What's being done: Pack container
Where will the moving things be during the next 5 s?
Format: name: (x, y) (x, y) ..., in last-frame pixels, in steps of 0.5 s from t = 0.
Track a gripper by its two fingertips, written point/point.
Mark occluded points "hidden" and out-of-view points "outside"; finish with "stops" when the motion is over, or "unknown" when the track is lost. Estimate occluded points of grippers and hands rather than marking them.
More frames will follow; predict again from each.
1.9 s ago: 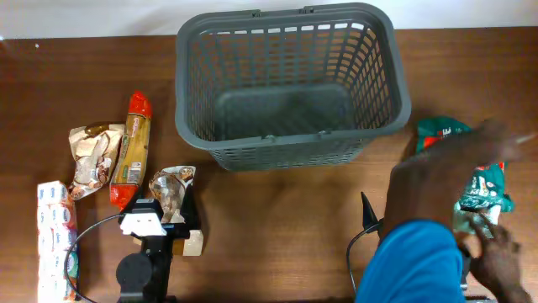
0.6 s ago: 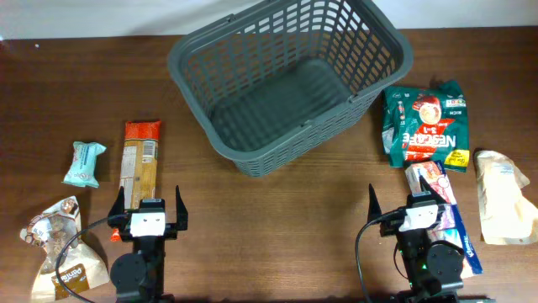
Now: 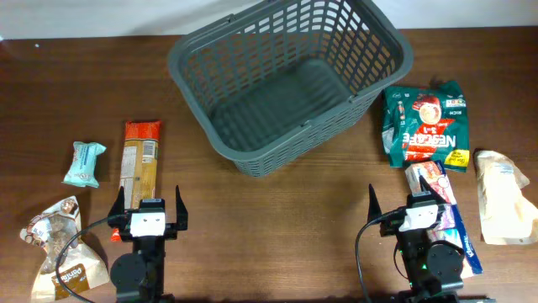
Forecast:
robot's left gripper: (126, 189)/(174, 188) (126, 189)/(174, 188) (113, 184)/(166, 182) (94, 151)/(160, 161) (168, 173)/(169, 173) (169, 124)/(169, 124) (208, 62)/(208, 62) (277, 141)/(277, 141) (292, 188)/(292, 188) (279, 170)/(279, 170) (281, 170)/(281, 170)
robot's right gripper: (373, 186)/(418, 178) (373, 186)/(418, 178) (383, 184)/(431, 176) (415, 207)/(475, 192) (444, 205)/(444, 205) (480, 157)/(480, 157) (462, 93)/(462, 93) (475, 43)/(475, 43) (461, 14)/(461, 14) (432, 49)/(432, 49) (415, 65)/(415, 65)

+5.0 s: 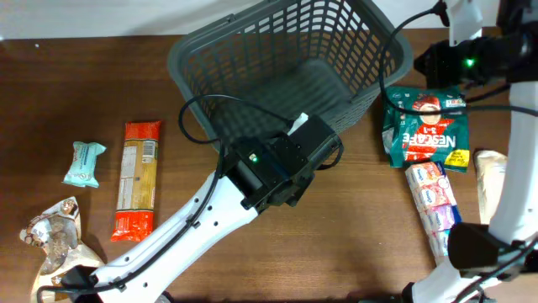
grey plastic basket: (291, 82) (291, 82) (291, 82) (291, 82) (291, 81) (292, 76) (294, 71) stops
robot's left gripper: (281, 170)/(281, 170) (282, 170)/(282, 170) (285, 172)/(285, 172) (287, 174)/(287, 174) (279, 167)/(279, 167) (261, 156)/(261, 156) (260, 150)/(260, 150) (244, 139)/(244, 139) (245, 133)/(245, 133) (244, 133)/(244, 133) (216, 125)/(246, 140)
robot's right gripper: (415, 65)/(415, 65) (388, 55)/(388, 55) (362, 59)/(362, 59) (358, 63)/(358, 63) (360, 71)/(360, 71) (361, 78)/(361, 78) (361, 91)/(361, 91) (354, 98)/(354, 98) (357, 103)/(357, 103) (354, 104)/(354, 104) (351, 102)/(375, 88)

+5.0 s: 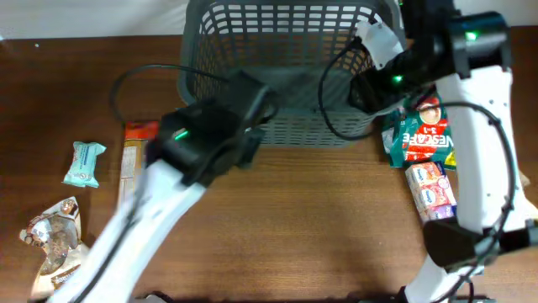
robot's left gripper: (216, 125)/(246, 140) (86, 138)/(158, 150) (30, 163)/(106, 141) outside/(56, 165) outside/(39, 249) (20, 298)/(72, 252) (8, 301)/(61, 252) (17, 298)/(71, 253) (31, 294)/(84, 253) (36, 293)/(89, 253) (36, 293)/(89, 253)
robot's right gripper: (351, 102)/(375, 88) (399, 109)/(460, 90) (536, 215)/outside (494, 226)/outside (473, 175)/(523, 210) (485, 144)/(518, 175) (472, 149)/(506, 161) (448, 127)/(479, 130) (431, 114)/(461, 113) (435, 114)/(439, 114) (442, 114)/(442, 114)

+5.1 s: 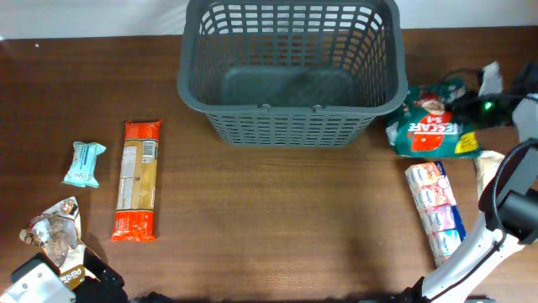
green Nescafe coffee bag: (432, 120) (381, 92) (330, 63) (319, 88) (319, 96) stops
long tissue multipack: (443, 221) (443, 221) (443, 221) (443, 221) (443, 221) (443, 221) (444, 220) (445, 217) (449, 208) (450, 205) (451, 204)
robot's left gripper: (36, 293)/(89, 253) (37, 293)/(90, 253) (44, 292)/(96, 253) (45, 292)/(97, 253) stops
robot's right gripper: (452, 105)/(452, 105) outside outside (298, 62)/(330, 40) (534, 34)/outside (499, 177)/outside (415, 204)/(460, 197) (406, 199)/(441, 191) (419, 181)/(454, 180) (432, 150)/(472, 152) (430, 173)/(469, 180)

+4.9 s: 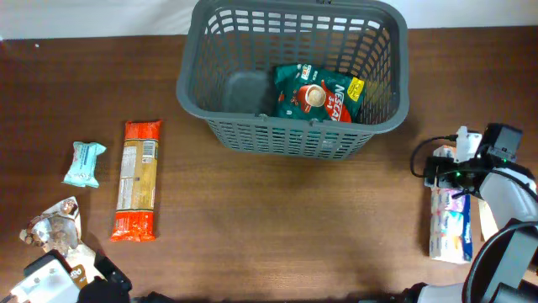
long tissue multipack: (451, 205) (455, 203) (469, 35) (311, 69) (276, 92) (270, 101) stops
robot's right gripper: (427, 173)/(466, 178) (449, 175)/(452, 175) outside (268, 52)/(269, 49) (278, 38)/(287, 2) (506, 15)/outside outside (532, 179)/(513, 211) (528, 173)/(504, 201) (530, 170)/(502, 196) (525, 175)/(503, 197)

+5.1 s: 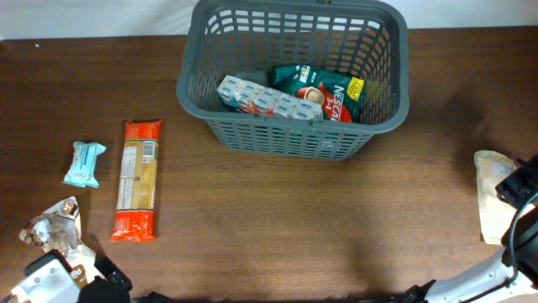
beige paper pouch: (505, 198) (505, 198) (507, 189) (511, 170) (462, 132) (533, 69) (361, 41) (287, 72) (271, 82) stops
robot's left gripper: (48, 291)/(101, 254) (48, 291)/(101, 254) (48, 291)/(101, 254) (48, 291)/(101, 254) (48, 291)/(101, 254) (48, 291)/(101, 254) (48, 291)/(101, 254) (48, 291)/(101, 254) (36, 274)/(93, 239) (60, 153)/(111, 123) (82, 100)/(122, 80)
robot's right gripper: (525, 178)/(500, 197) (528, 181)/(492, 194) (507, 187)/(496, 191) (511, 169)/(511, 170) (451, 139)/(451, 139) outside (353, 22)/(354, 21) (283, 101)/(302, 73) (436, 6)/outside outside (462, 196)/(527, 211)

